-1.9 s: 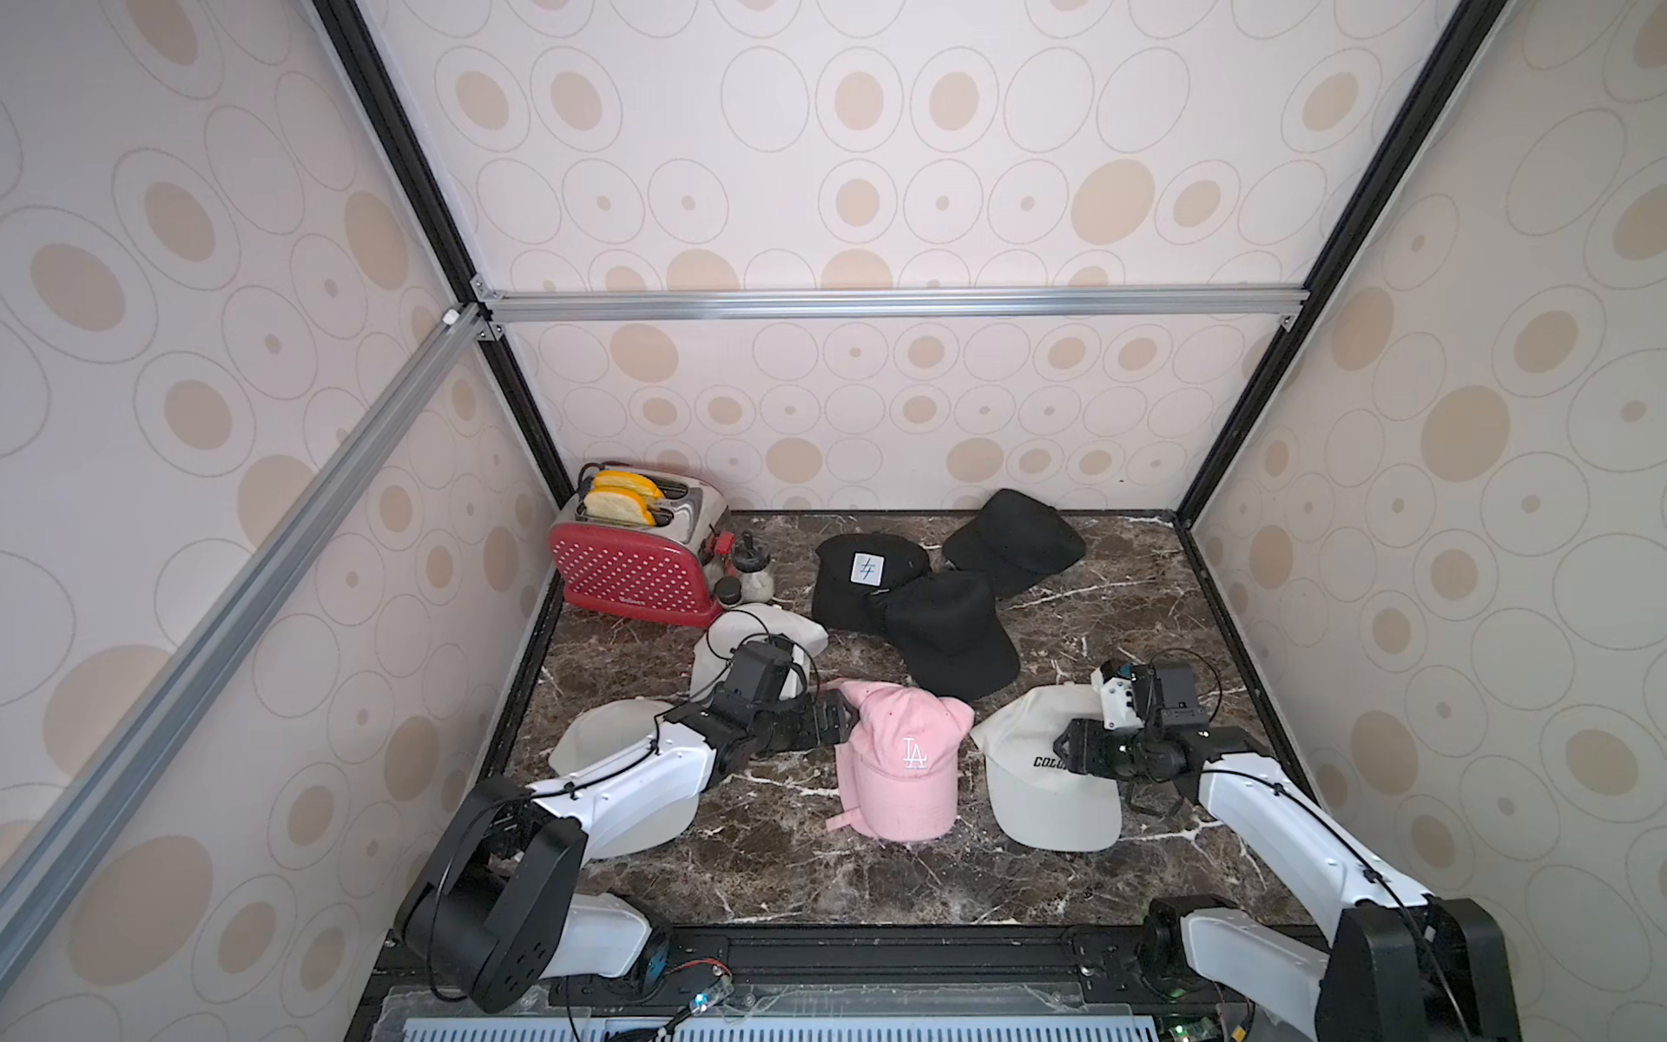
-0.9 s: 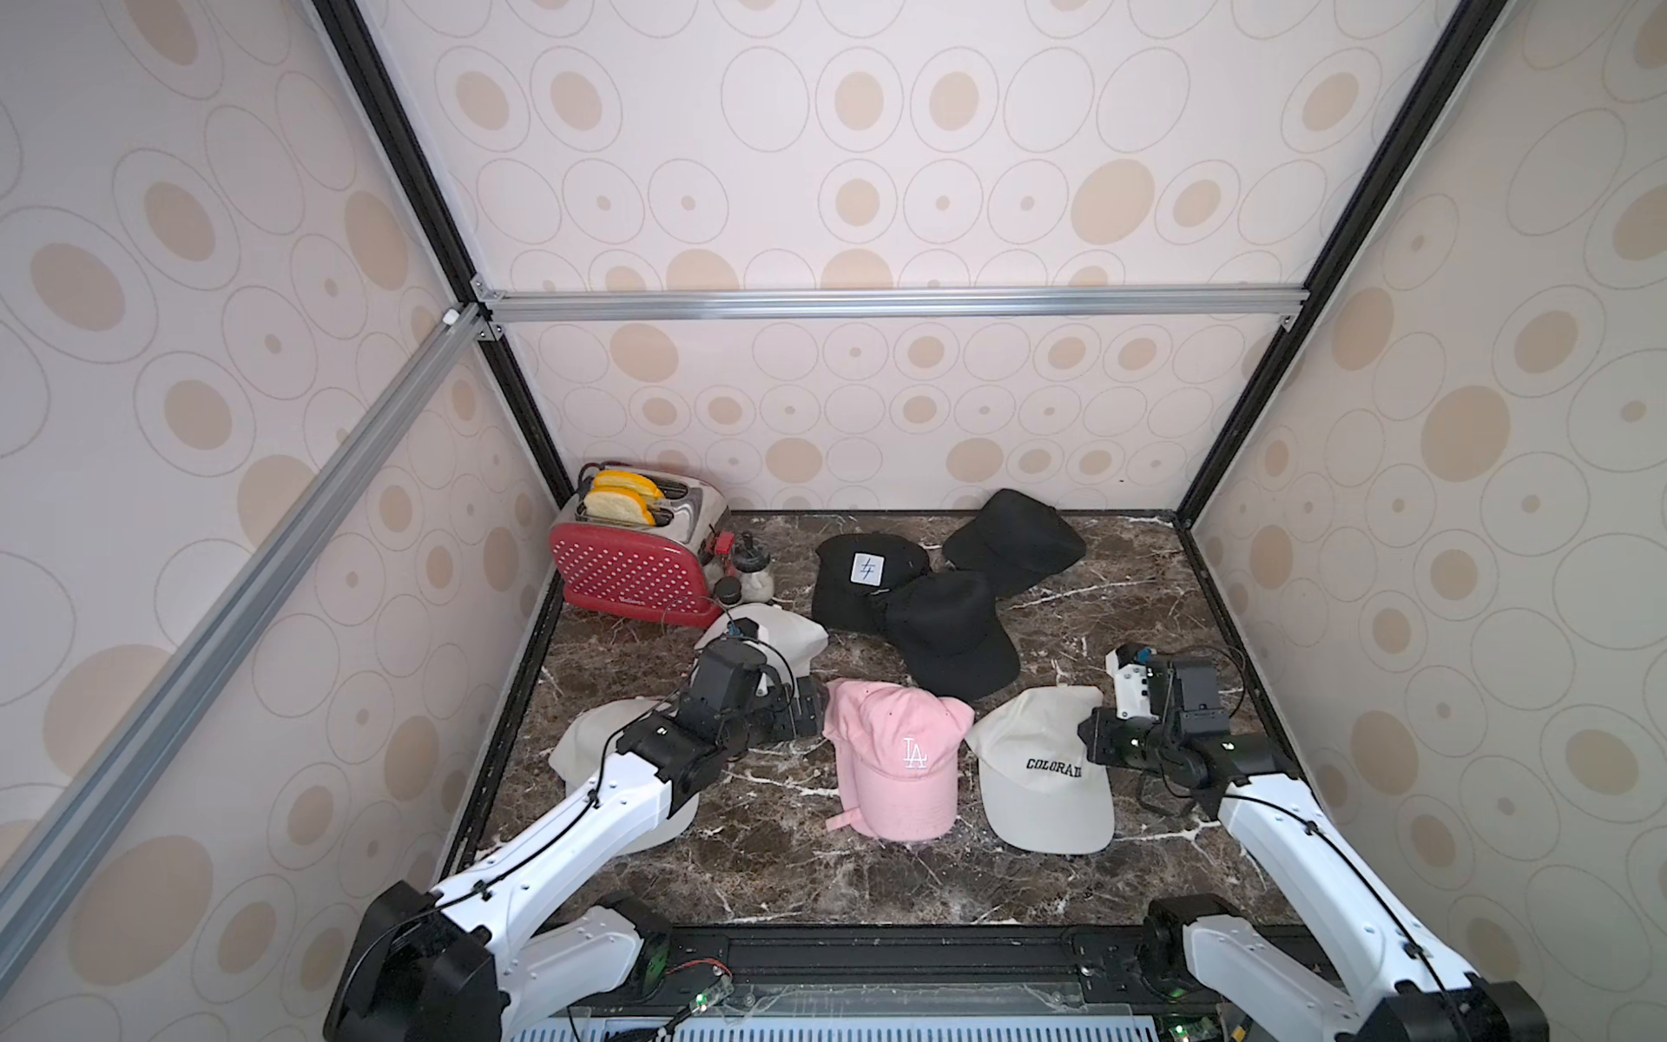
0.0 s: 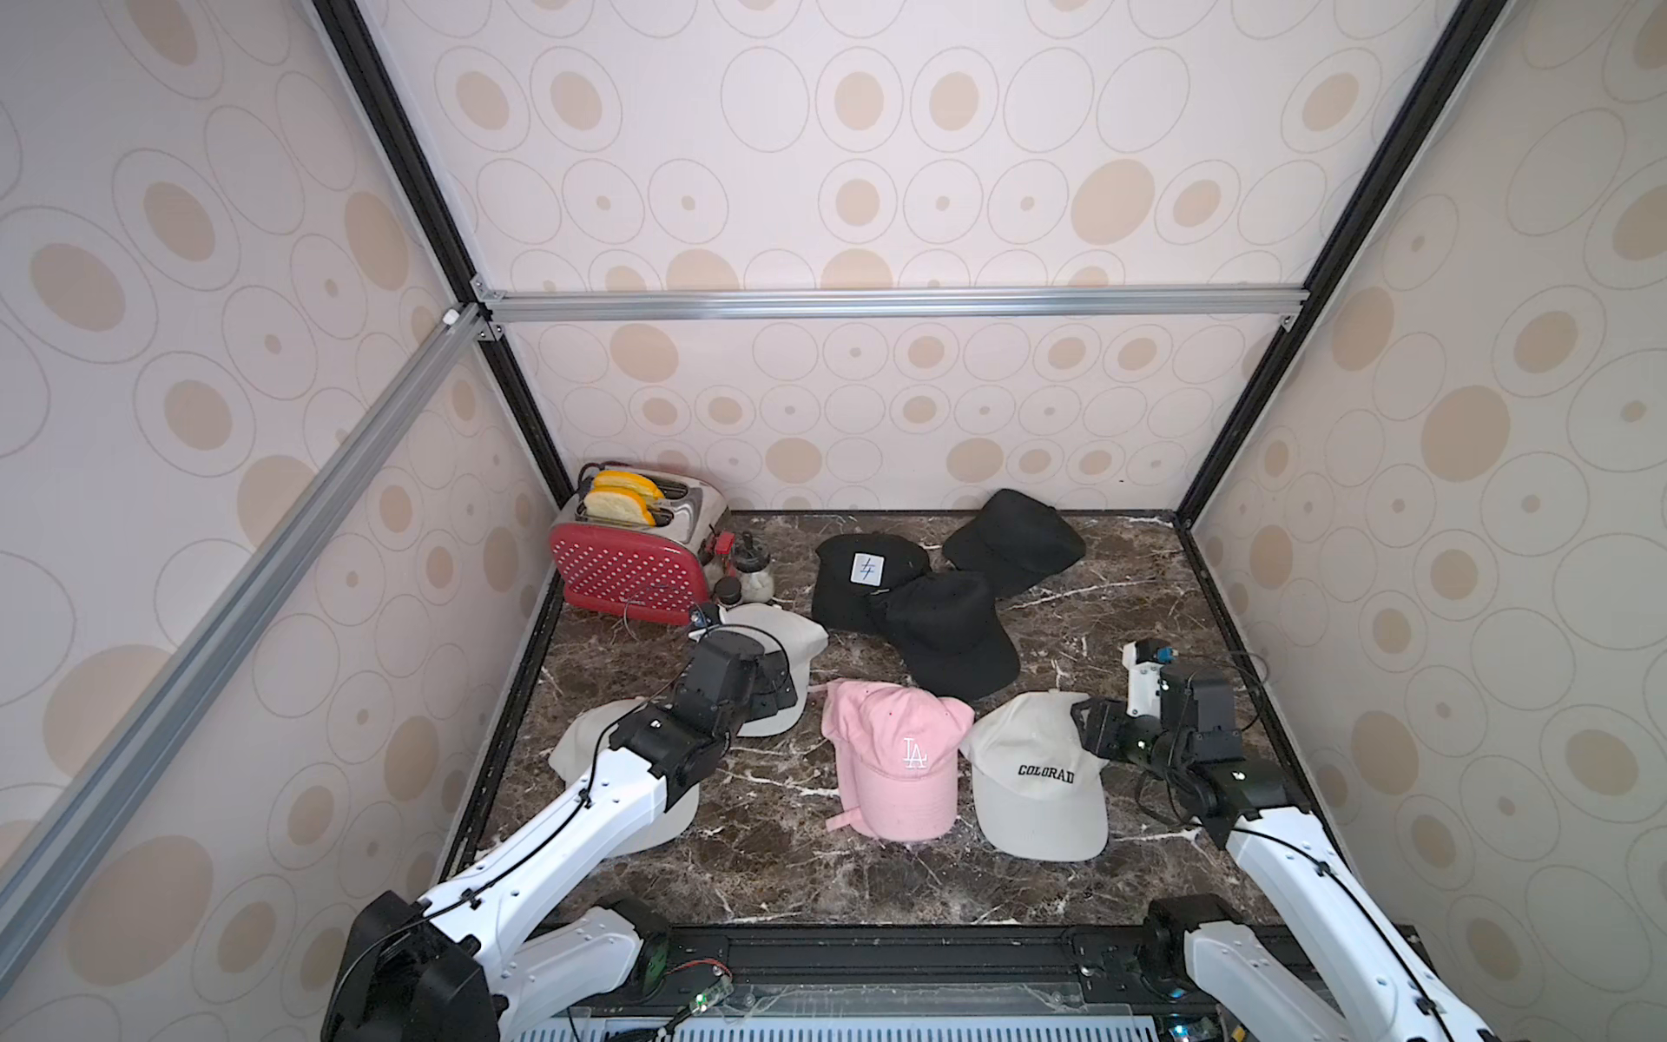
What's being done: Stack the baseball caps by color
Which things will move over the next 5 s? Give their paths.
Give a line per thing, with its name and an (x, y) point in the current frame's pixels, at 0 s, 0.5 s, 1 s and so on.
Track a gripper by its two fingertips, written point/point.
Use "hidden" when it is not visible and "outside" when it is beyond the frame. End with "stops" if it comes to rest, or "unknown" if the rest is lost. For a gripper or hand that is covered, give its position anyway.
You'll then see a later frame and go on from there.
white Colorado cap: (755, 669) (755, 669) (755, 669) (755, 669) (755, 669) (755, 668) (755, 636) (796, 590) (864, 579) (920, 613) (931, 624)
left gripper: (789, 669)/(787, 703) (779, 641)/(776, 669) (809, 630)/(795, 653) (814, 621)/(793, 638) (808, 630)/(787, 646) (806, 632)/(785, 648) (800, 597)/(776, 612) (819, 555)/(796, 576) (868, 547)/(846, 574) (925, 579)/(897, 608) (939, 590)/(906, 619)
right gripper: (1073, 709)/(1081, 748) (1073, 703)/(1078, 750) (1062, 705)/(1071, 752) (1053, 708)/(1065, 753) (1051, 699)/(1069, 748) (1051, 694)/(1072, 747) (1042, 697)/(1067, 748) (1028, 694)/(1060, 739) (1014, 678)/(1052, 716) (1005, 647)/(1033, 678) (988, 637)/(1008, 657)

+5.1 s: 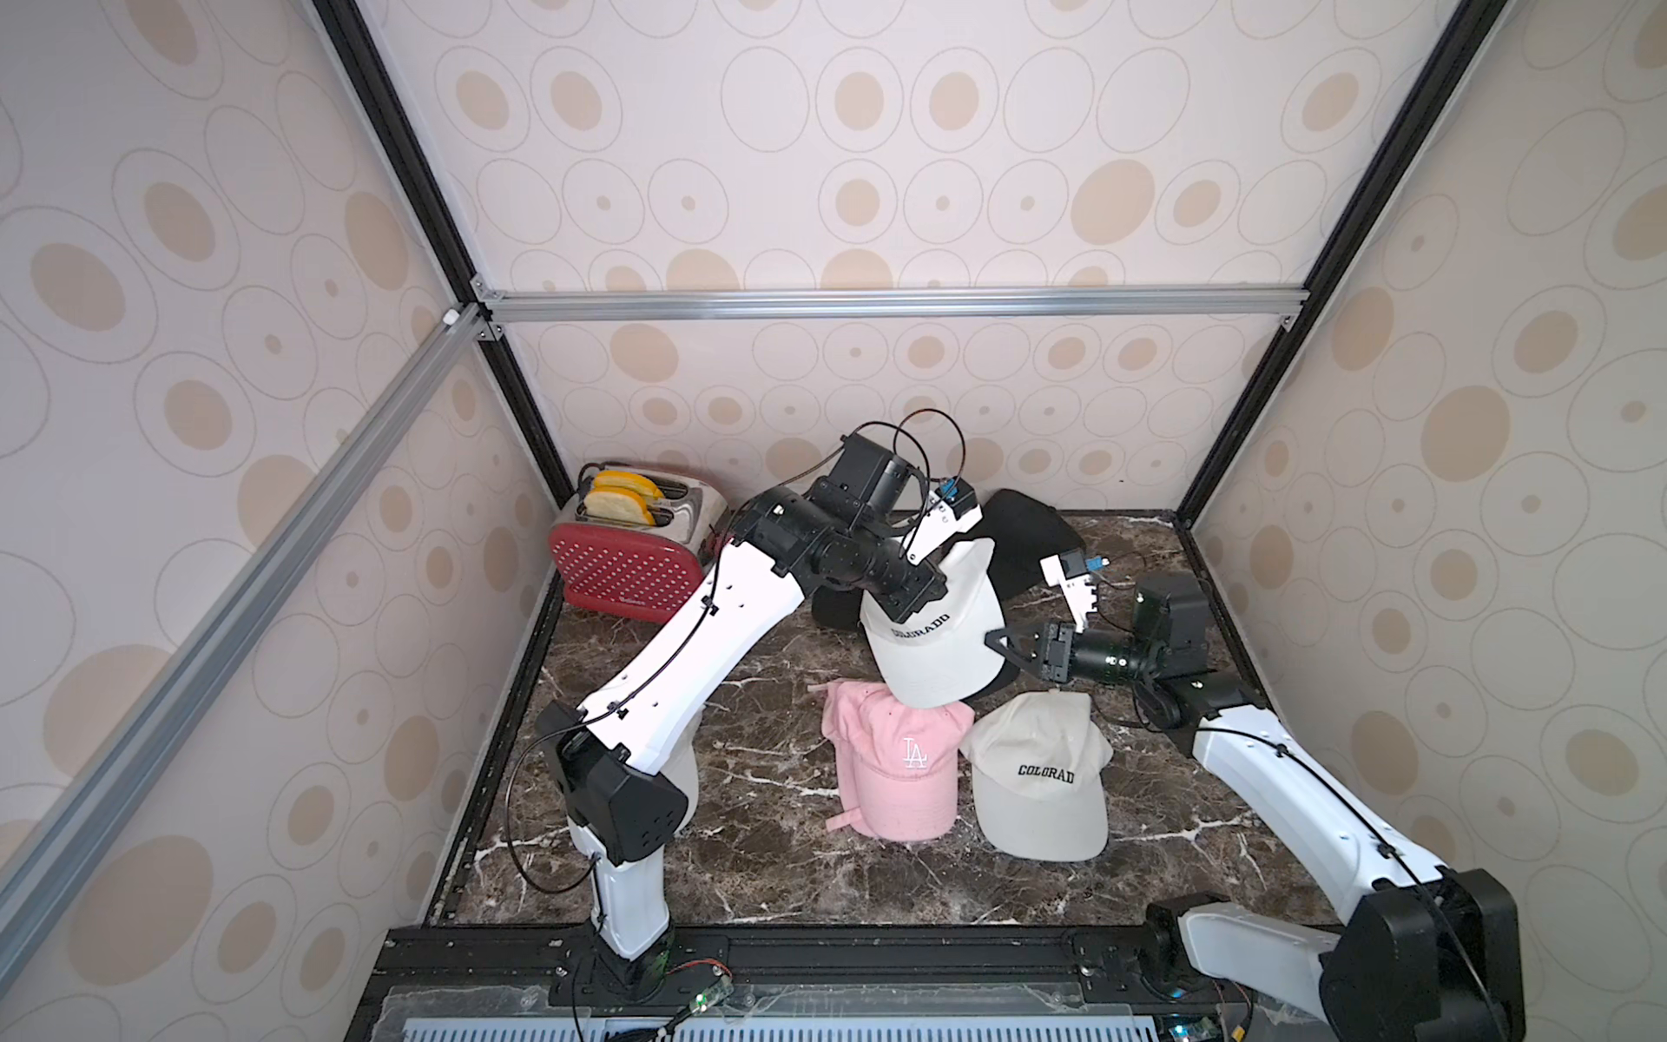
white Colorado cap: (1039, 776) (1039, 776) (1039, 776) (1038, 779) (1036, 785) (1035, 790) (1023, 797) (1005, 805) stops
white Colorado cap: (933, 625) (961, 617) (1008, 610) (1032, 648) (1029, 681) (1025, 714) (1021, 737) (1016, 753) stops
pink baseball cap: (899, 761) (899, 761) (899, 761) (899, 761) (899, 761) (899, 761) (882, 766) (854, 774) stops
left gripper: (940, 591)/(906, 620) (940, 589)/(904, 620) (913, 580)/(886, 620) (886, 559)/(868, 606) (891, 562)/(875, 610) (897, 564)/(881, 613) (903, 577)/(885, 626) (909, 597)/(888, 643) (935, 641)/(899, 680) (930, 685)/(878, 714) (904, 709)/(852, 738)
right gripper: (985, 636)/(1003, 654) (998, 636)/(1003, 646) (1047, 635)/(1052, 645) (1067, 672)/(1073, 683) (1065, 702)/(1072, 713) (1063, 733)/(1071, 743) (1078, 742)/(1080, 764) (1104, 737)/(1097, 779) (1047, 688)/(1068, 727) (1018, 677)/(1052, 703) (1008, 697)/(1052, 710)

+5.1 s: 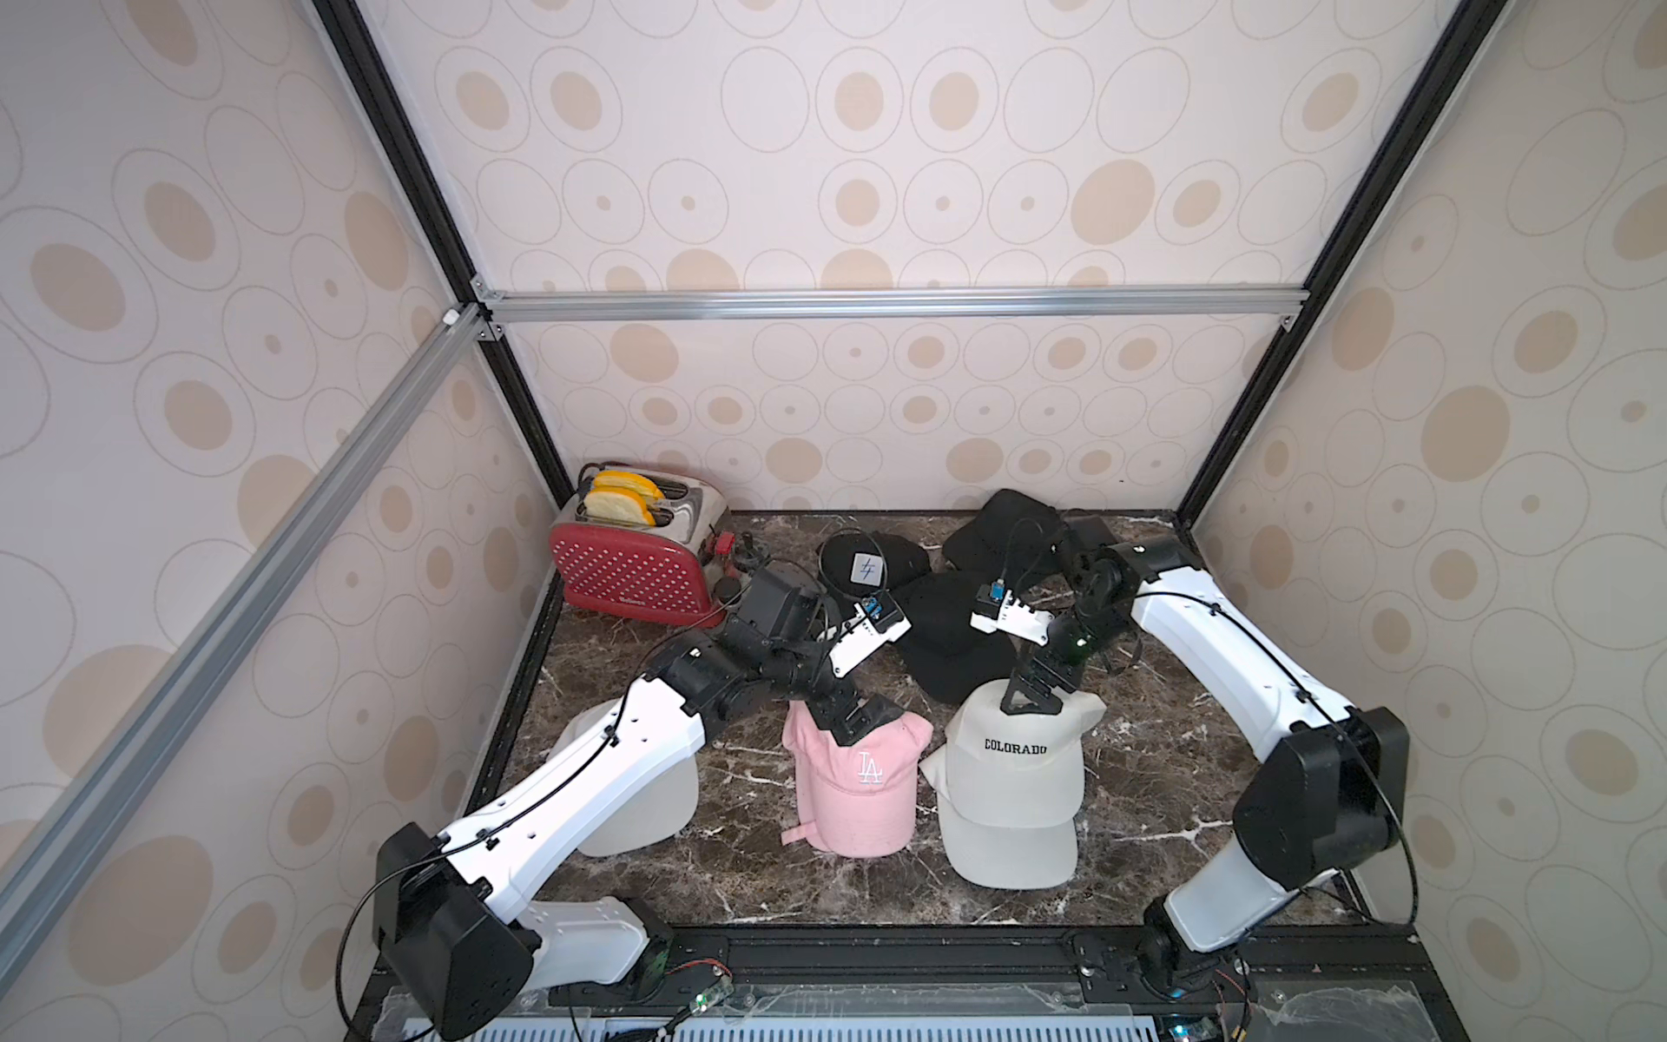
white Colorado cap: (1005, 805) (1005, 805) (1005, 805) (1005, 805) (1005, 795) (1004, 789) (1003, 784) (1003, 783) (1002, 787) (998, 786) (990, 771)
white Colorado cap: (1016, 753) (1016, 753) (1013, 755) (1013, 758) (1013, 742) (1009, 751) (1007, 764) (1015, 791) (1010, 797) (1004, 793) (998, 776)
right gripper: (1005, 701)/(1052, 711) (1018, 727)/(1068, 727) (1008, 722)/(1063, 719) (1016, 722)/(1063, 716) (1018, 701)/(1063, 706) (1021, 709)/(1053, 718) (1025, 723)/(1046, 733) (1029, 753)/(1050, 761) (1018, 766)/(1042, 772) (1016, 765)/(1039, 771) (1008, 750)/(1031, 760)

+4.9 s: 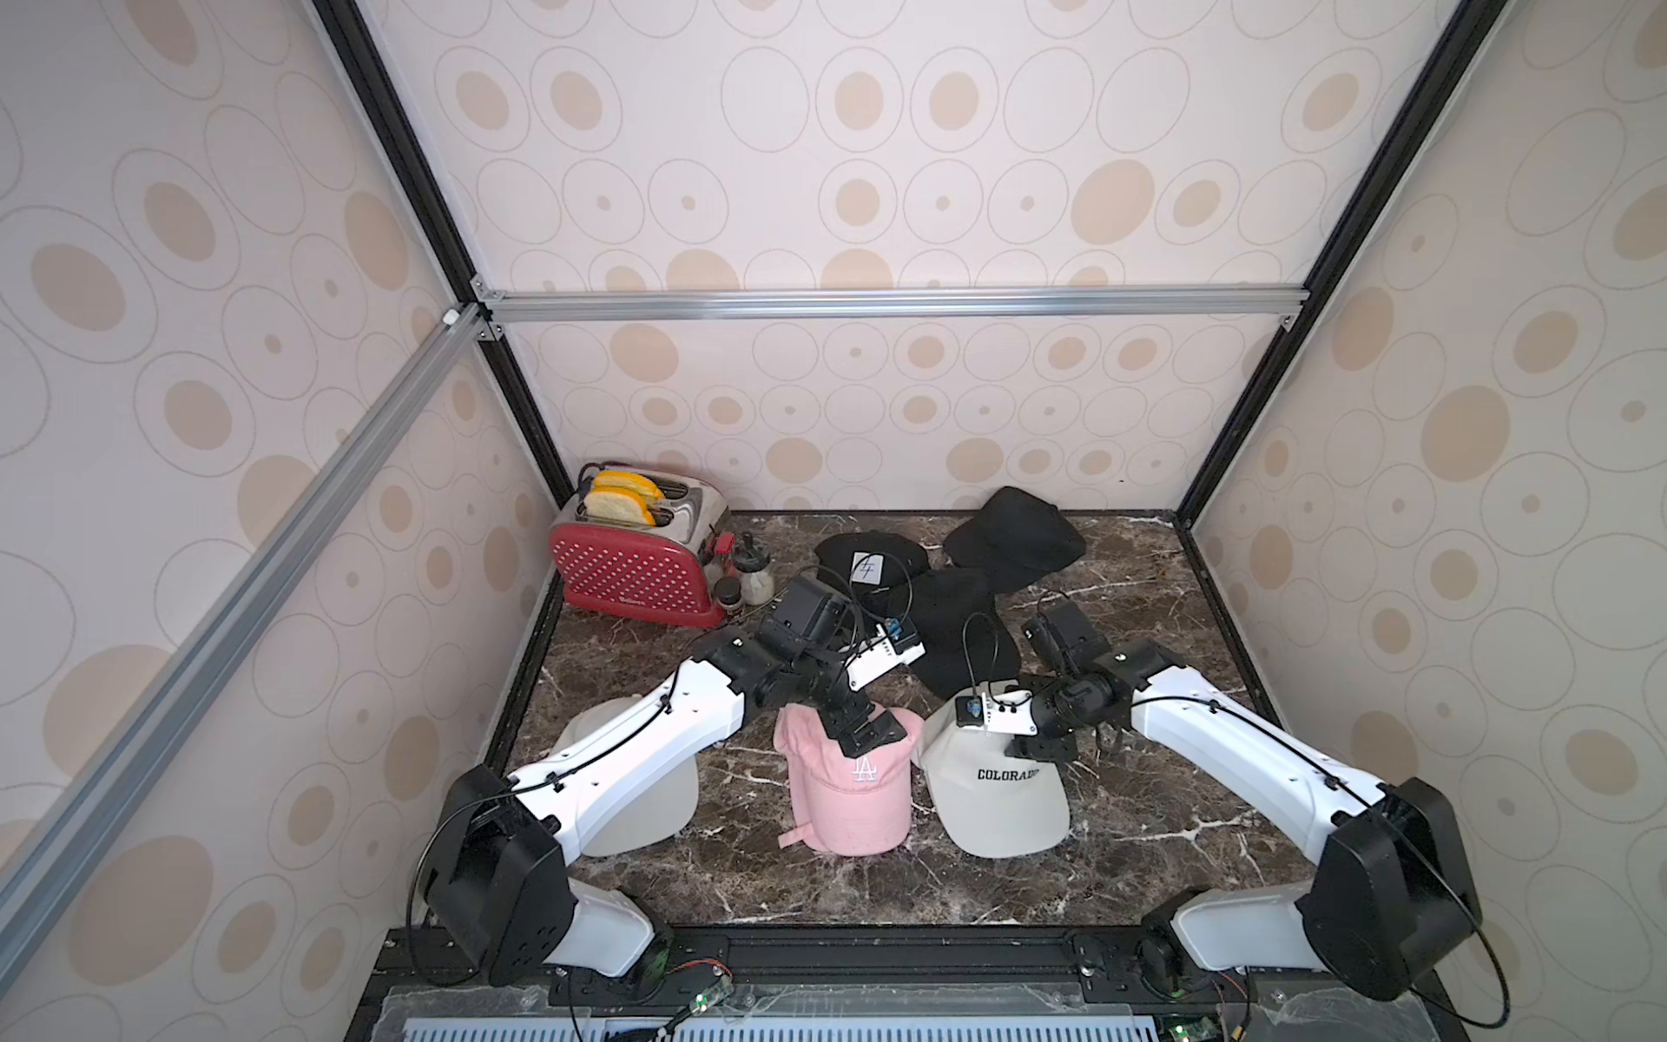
white Colorado cap: (628, 776) (628, 776) (628, 776) (628, 776) (628, 776) (633, 776) (643, 753) (662, 727) (724, 684) (787, 642) (853, 627)
left gripper: (904, 732)/(849, 755) (904, 725)/(851, 751) (831, 716)/(787, 741) (740, 705)/(705, 729) (668, 691)/(641, 713) (659, 709)/(625, 750) (646, 714)/(628, 735) (643, 711)/(628, 732) (704, 674)/(687, 698) (764, 638)/(746, 663) (816, 622)/(798, 648)
right gripper: (1005, 750)/(1029, 758) (1021, 750)/(1037, 767) (1022, 724)/(1036, 753) (1020, 692)/(1031, 733) (1011, 670)/(1024, 722) (1000, 675)/(1016, 727) (995, 675)/(1013, 727) (985, 669)/(1003, 722) (962, 659)/(987, 709) (940, 648)/(972, 696) (912, 656)/(951, 700)

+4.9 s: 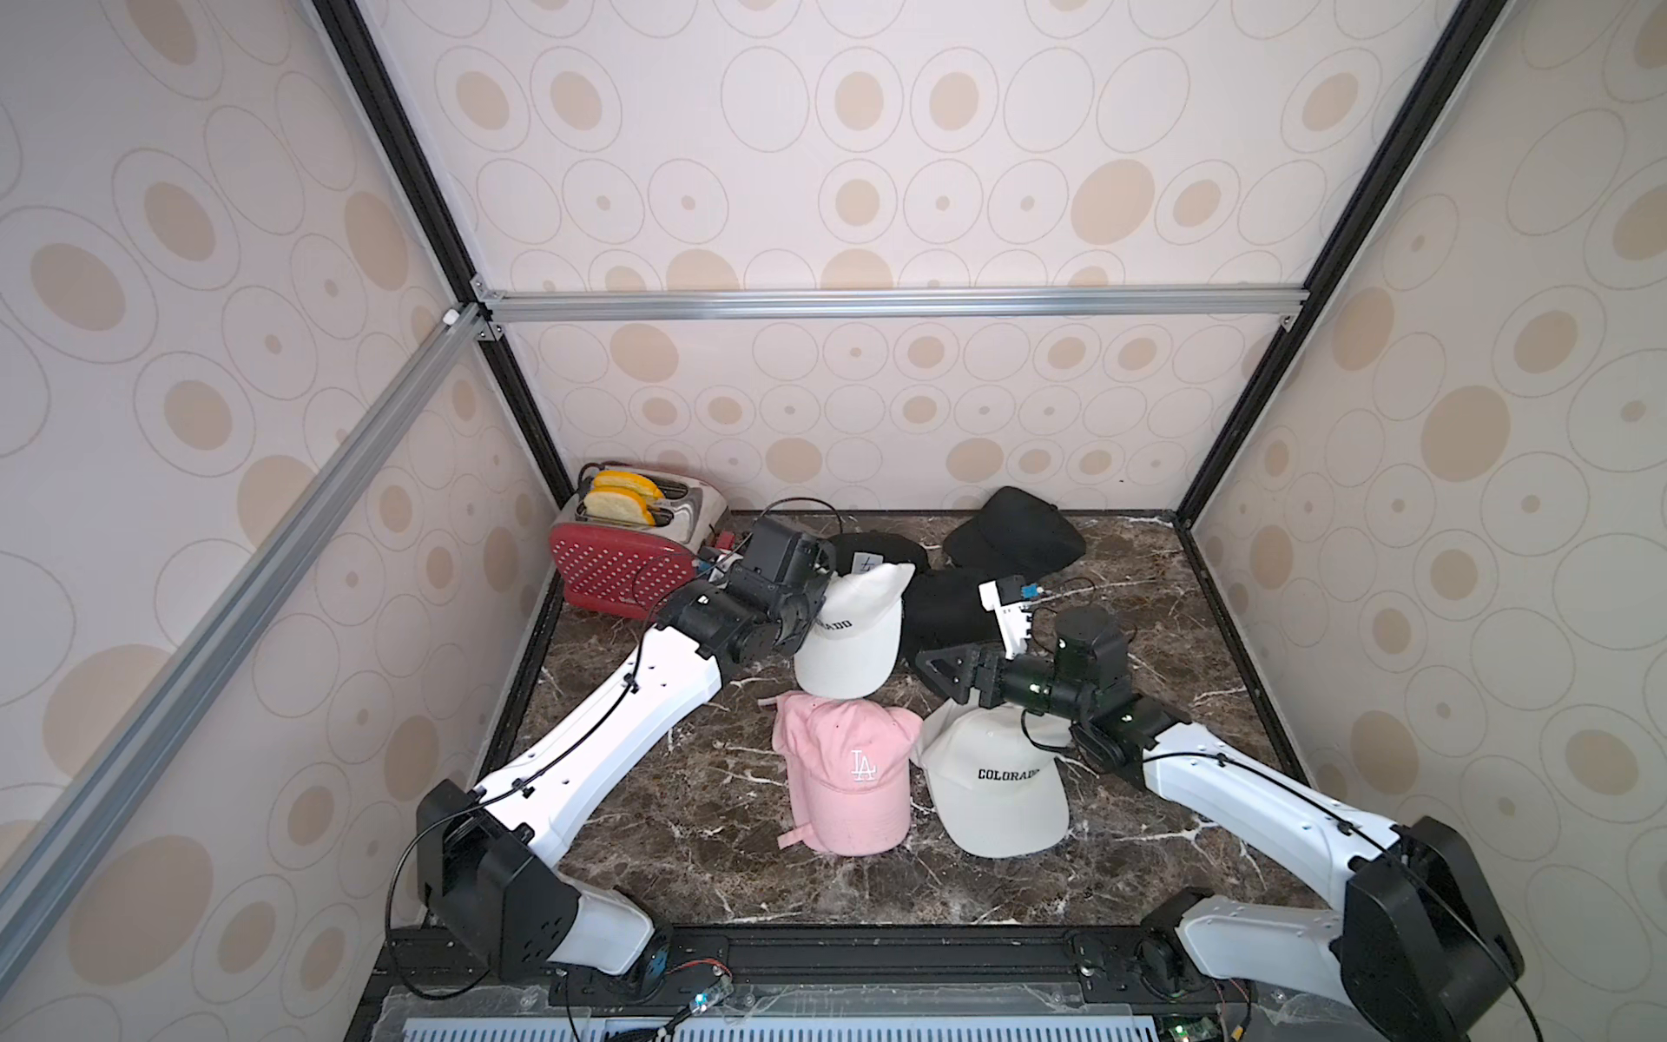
white Colorado cap: (990, 766) (990, 766) (990, 766) (990, 766) (990, 766) (990, 766) (990, 766) (990, 766) (994, 764) (1014, 755) (1028, 749)
white Colorado cap: (998, 776) (998, 776) (998, 776) (998, 776) (998, 776) (998, 776) (998, 776) (998, 776) (1002, 775) (1022, 766) (1036, 759)
white Colorado cap: (849, 628) (870, 623) (880, 628) (959, 620) (1007, 619) (1030, 625) (1025, 661) (999, 716) (995, 735) (1006, 722) (1017, 722)
left gripper: (813, 623)/(794, 649) (831, 617)/(813, 646) (841, 620)/(823, 649) (862, 557)/(845, 587) (877, 581)/(862, 617) (891, 649)/(875, 692) (894, 678)/(877, 722) (880, 680)/(867, 723) stops
right gripper: (914, 656)/(953, 701) (901, 654)/(940, 696) (899, 638)/(920, 667) (984, 642)/(996, 658) (1035, 645)/(1042, 655) (1058, 651)/(1064, 662) (1060, 682)/(1065, 692) (1043, 730)/(1049, 739) (1038, 750)/(1043, 758) (1044, 737)/(1051, 745) (1058, 730)/(1069, 741)

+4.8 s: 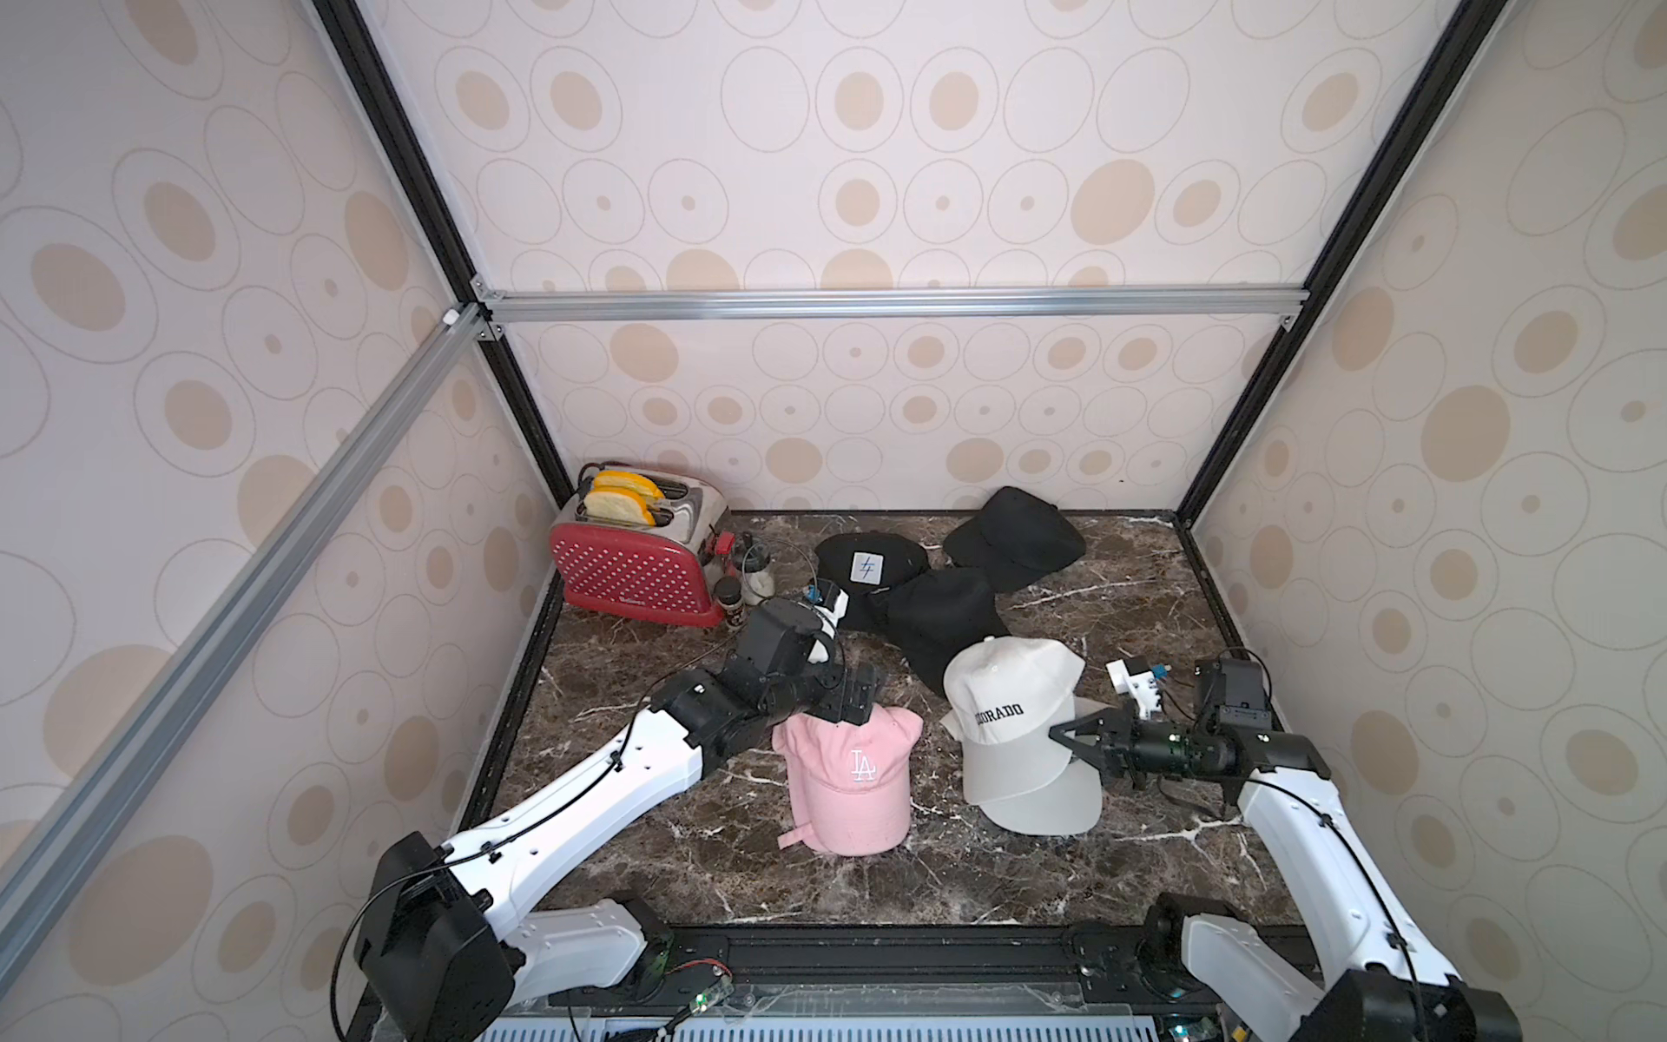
white Colorado cap: (1013, 714) (1022, 735) (1031, 757) (1034, 766) (1029, 766) (1008, 780) (994, 790) (992, 792) (1004, 779) (1016, 767) (1031, 757)
right gripper: (1047, 729)/(1055, 737) (1074, 730)/(1091, 746) (1101, 732)/(1127, 755) (1103, 724)/(1125, 755) (1073, 713)/(1088, 743) (1037, 723)/(1050, 751) (1010, 736)/(1027, 767) (987, 742)/(1011, 776) (1002, 739)/(1028, 773) (1018, 734)/(1049, 768) (1036, 725)/(1075, 761)

